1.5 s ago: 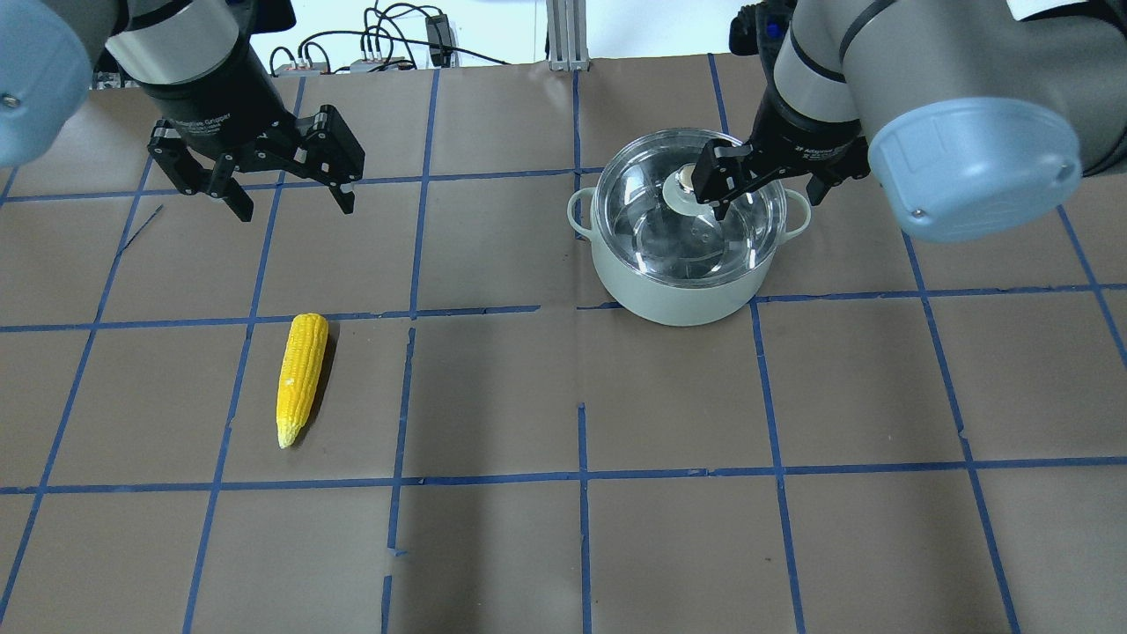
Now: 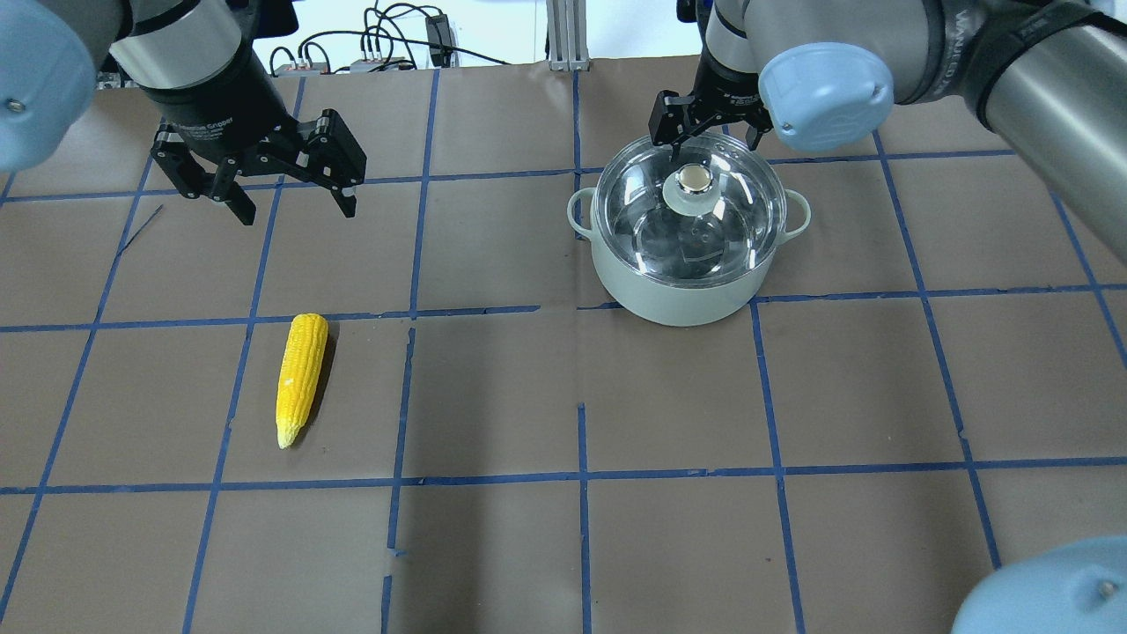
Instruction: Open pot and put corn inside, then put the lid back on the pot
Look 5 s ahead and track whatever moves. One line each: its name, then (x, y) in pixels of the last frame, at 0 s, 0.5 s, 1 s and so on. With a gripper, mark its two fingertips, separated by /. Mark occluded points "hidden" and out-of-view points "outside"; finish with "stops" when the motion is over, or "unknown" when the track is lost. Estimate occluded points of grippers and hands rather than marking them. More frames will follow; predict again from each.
yellow corn cob: (301, 379) (301, 379) (301, 379) (301, 379) (301, 379) (301, 379) (301, 379) (301, 379) (304, 379) (309, 379) (375, 342)
glass pot lid: (688, 208) (688, 208) (688, 208) (688, 208) (689, 207) (696, 204) (737, 222) (774, 251) (786, 278) (790, 303) (791, 306)
robot's left gripper: (256, 218)/(349, 210) (258, 219)/(350, 212) (259, 221)/(351, 214) (260, 222)/(352, 214) (257, 218)/(349, 211) (263, 245)/(348, 244) (259, 296)/(329, 299) (260, 337)/(319, 341) (277, 355)/(331, 358) (303, 353)/(330, 354) (371, 312)/(390, 312)
robot's right gripper: (676, 156)/(747, 146) (669, 170)/(736, 161) (665, 179)/(728, 170) (671, 181)/(718, 174) (674, 179)/(711, 174) (679, 174)/(718, 168) (719, 184)/(765, 177) (754, 220)/(802, 212) (763, 243)/(812, 236) (766, 271)/(815, 264) (766, 273)/(815, 266)

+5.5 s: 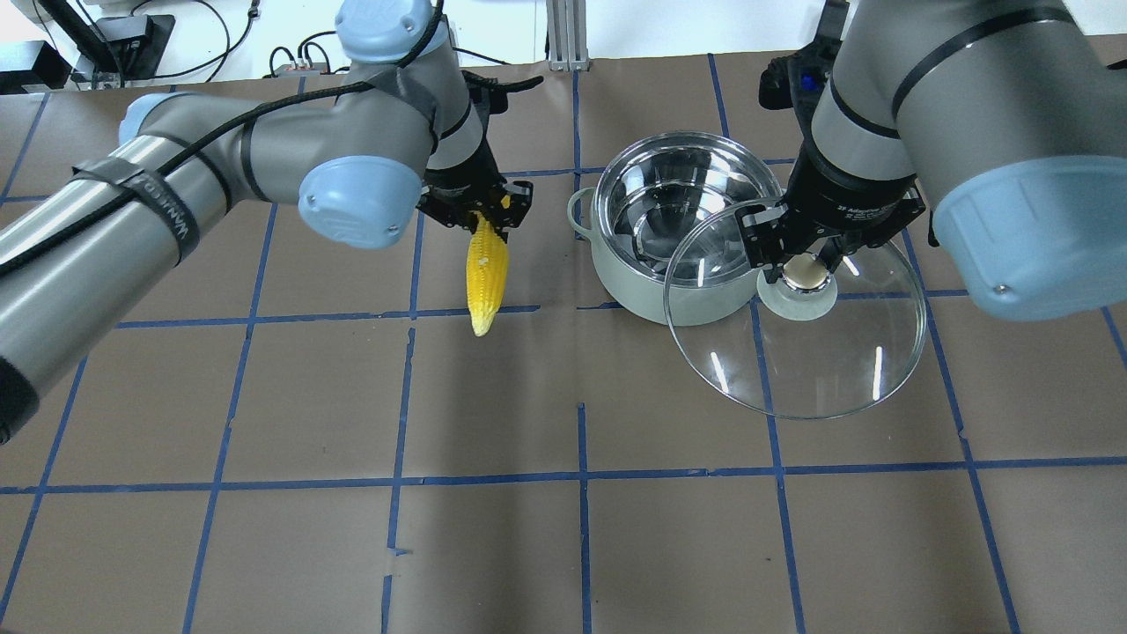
yellow corn cob: (486, 273) (589, 202) (641, 187) (664, 198) (670, 216) (696, 224) stops
robot's left gripper: (482, 237)/(502, 237) (581, 167)/(602, 167) (652, 151)/(672, 151) (655, 169)/(675, 169) (625, 171)/(681, 174) (543, 136)/(612, 142) (445, 132)/(520, 136) (332, 181)/(413, 182) (290, 213)/(373, 211) stops

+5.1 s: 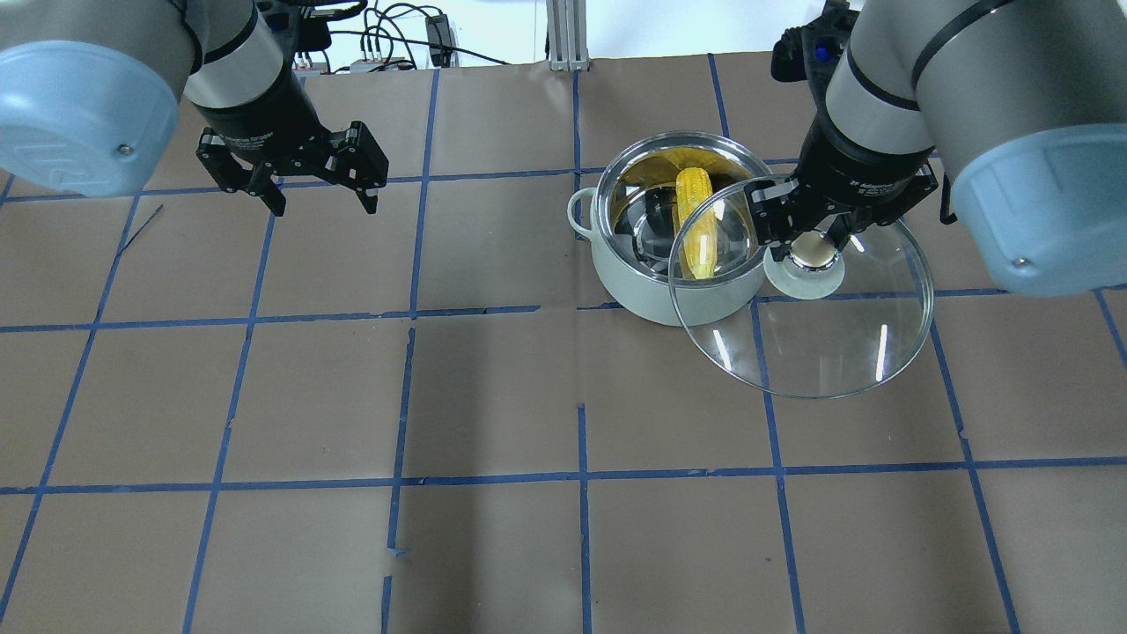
glass pot lid: (801, 285) (762, 237) (701, 194) (676, 187) (684, 191) (701, 197) stops
robot's right gripper: (777, 251)/(827, 243) (743, 203)/(790, 195) (674, 155)/(715, 146) (653, 160)/(690, 151) (662, 162)/(699, 152) (684, 169)/(721, 159) (691, 172)/(728, 162) (688, 172)/(725, 163) (684, 178)/(720, 169) stops

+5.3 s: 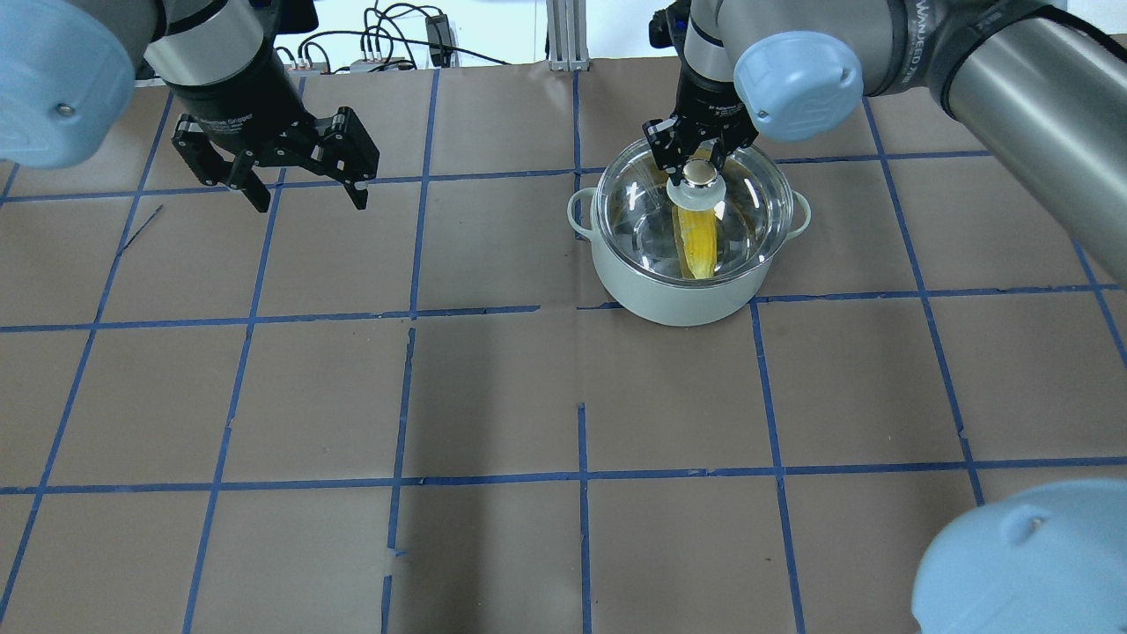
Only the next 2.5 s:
robot's right gripper: (677, 179)/(713, 170) (675, 177)/(710, 168) (671, 174)/(712, 164) (663, 151)/(732, 134) (714, 147)/(797, 128) (741, 178)/(828, 161)

